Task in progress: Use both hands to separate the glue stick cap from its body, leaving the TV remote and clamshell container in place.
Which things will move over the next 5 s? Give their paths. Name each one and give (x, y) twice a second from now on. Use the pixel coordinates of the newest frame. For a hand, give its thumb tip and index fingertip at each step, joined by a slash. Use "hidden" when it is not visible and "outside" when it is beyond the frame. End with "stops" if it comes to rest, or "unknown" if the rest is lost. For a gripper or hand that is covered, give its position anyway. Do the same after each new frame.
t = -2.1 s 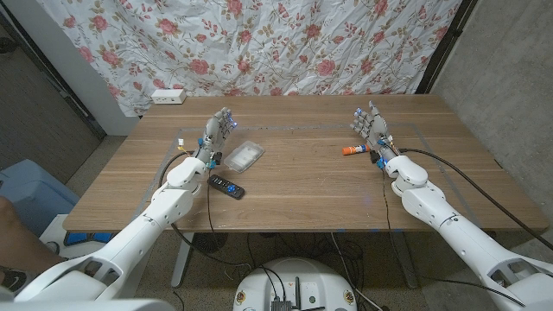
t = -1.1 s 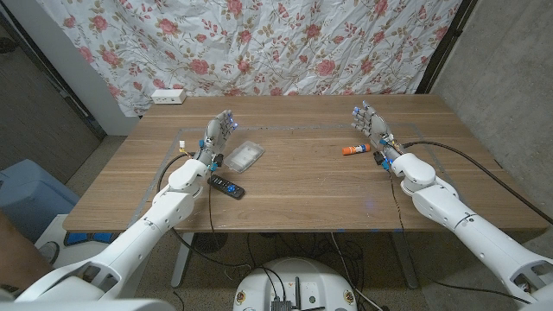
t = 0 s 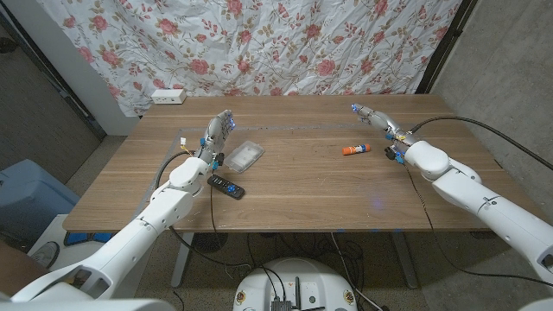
left robot hand: (227, 111)/(230, 113) (226, 111)/(229, 113) (225, 111)/(229, 114) (224, 112)/(228, 115) (224, 113)/(227, 116) (225, 114)/(228, 117) (226, 115)/(228, 118) (225, 116)/(228, 121) (223, 118)/(227, 122) stops
right robot hand: (356, 109)/(353, 105) (353, 110)/(355, 104) (351, 119)/(355, 106) (352, 128)/(353, 111) (356, 136)/(353, 116) (361, 143)/(354, 123) (363, 149)/(354, 129) (364, 151)/(355, 132) (363, 154)/(355, 136) (362, 156)/(354, 139) (362, 156)/(355, 141)

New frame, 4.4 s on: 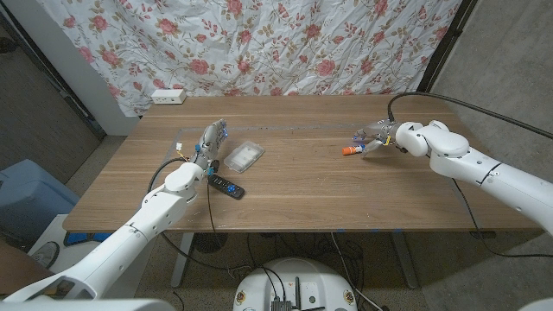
glue stick body: (358, 149) (358, 149) (358, 149) (358, 149) (358, 149) (358, 149) (357, 148) (357, 148) (357, 141) (355, 137) (353, 132)
orange glue stick cap: (347, 151) (347, 151) (347, 151) (347, 151) (347, 151) (346, 150) (346, 149) (346, 149) (345, 142) (344, 136) (341, 131)
left robot hand: (222, 120)/(226, 124) (222, 121)/(225, 125) (222, 121)/(225, 126) (222, 122)/(225, 126) (223, 122)/(225, 126) (223, 122)/(226, 126) (223, 121)/(226, 125) (224, 121)/(226, 124) (225, 119)/(228, 122) (230, 116)/(232, 119) (238, 114)/(240, 116)
right robot hand: (362, 156)/(354, 139) (362, 156)/(355, 141) (361, 156)/(355, 143) (361, 155)/(355, 145) (361, 154)/(356, 145) (360, 153)/(357, 146) (359, 152)/(356, 144) (359, 151)/(356, 143) (357, 145)/(356, 138) (356, 139)/(355, 132) (354, 134)/(353, 128)

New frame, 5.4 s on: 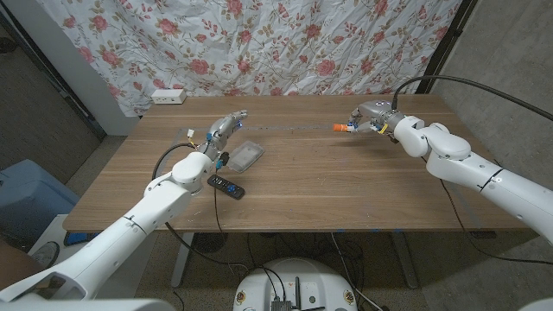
glue stick body: (349, 129) (343, 125) (337, 121) (334, 119) (332, 118) (329, 117) (327, 118) (326, 118) (323, 118) stops
orange glue stick cap: (338, 128) (332, 123) (326, 119) (323, 118) (320, 116) (317, 117) (315, 117) (313, 117) (311, 117) stops
left robot hand: (245, 111)/(247, 114) (255, 111)/(256, 115) (264, 111)/(265, 115) (271, 112)/(271, 113) (279, 113)/(278, 110) (286, 114)/(283, 109) (292, 115)/(288, 109) (298, 115)/(292, 108) (302, 115)/(296, 109) (304, 115)/(300, 109) (307, 116)/(304, 110)
right robot hand: (351, 130)/(350, 124) (346, 127)/(344, 121) (340, 123)/(338, 117) (337, 121)/(335, 115) (334, 120)/(332, 113) (332, 120)/(330, 113) (329, 121)/(328, 113) (328, 121)/(326, 113) (326, 121)/(324, 113) stops

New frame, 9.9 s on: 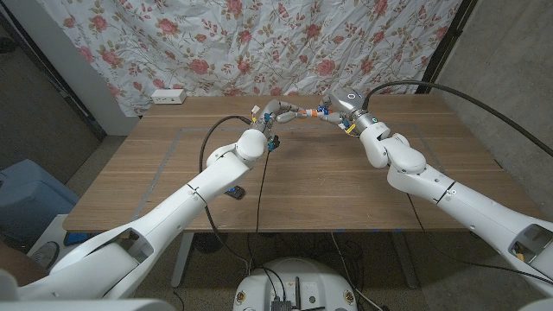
glue stick body: (319, 113) (320, 113) (322, 114) (325, 115) (331, 117) (336, 121) (340, 125) (344, 131) (345, 136) (346, 139) (346, 143)
orange glue stick cap: (304, 113) (302, 113) (299, 113) (296, 114) (294, 117) (291, 122) (288, 128) (285, 134) (283, 140) (281, 145) (280, 149)
left robot hand: (306, 116)/(304, 110) (304, 116)/(302, 110) (302, 116)/(300, 110) (299, 117)/(297, 111) (297, 120)/(294, 114) (294, 126)/(292, 119) (290, 132)/(289, 124) (287, 138)/(287, 129) (284, 144)/(286, 135) (282, 149)/(284, 140) (281, 154)/(282, 145)
right robot hand: (320, 117)/(320, 109) (321, 117)/(321, 109) (322, 118)/(322, 110) (326, 119)/(326, 111) (332, 121)/(331, 114) (337, 124)/(336, 117) (342, 128)/(341, 122) (345, 133)/(344, 127) (347, 138)/(346, 132) (347, 142)/(347, 136) (347, 146)/(347, 139)

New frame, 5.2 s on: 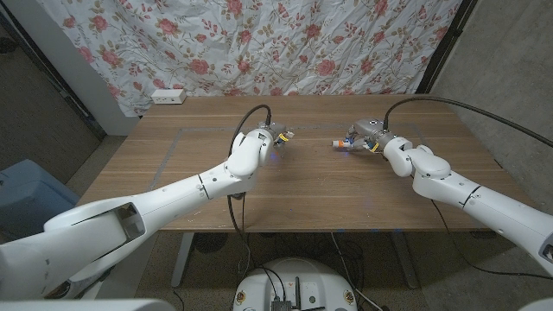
orange glue stick cap: (279, 151) (276, 155) (274, 157) (270, 159) stops
left robot hand: (280, 155)/(281, 147) (279, 159)/(277, 150) (277, 162)/(274, 153) (273, 162)/(269, 155) (272, 162)/(265, 152) (273, 162)/(263, 148) (272, 159)/(264, 142) (273, 154)/(265, 134) (272, 146)/(264, 130) (269, 138)/(260, 127) (267, 135)/(257, 125)
right robot hand: (347, 148)/(347, 141) (347, 151)/(346, 143) (347, 153)/(345, 144) (347, 154)/(346, 143) (345, 155)/(344, 142) (344, 156)/(343, 141) (341, 156)/(340, 138) (337, 151)/(340, 134) (332, 143)/(338, 128) (330, 134)/(339, 124) (331, 128)/(341, 121)

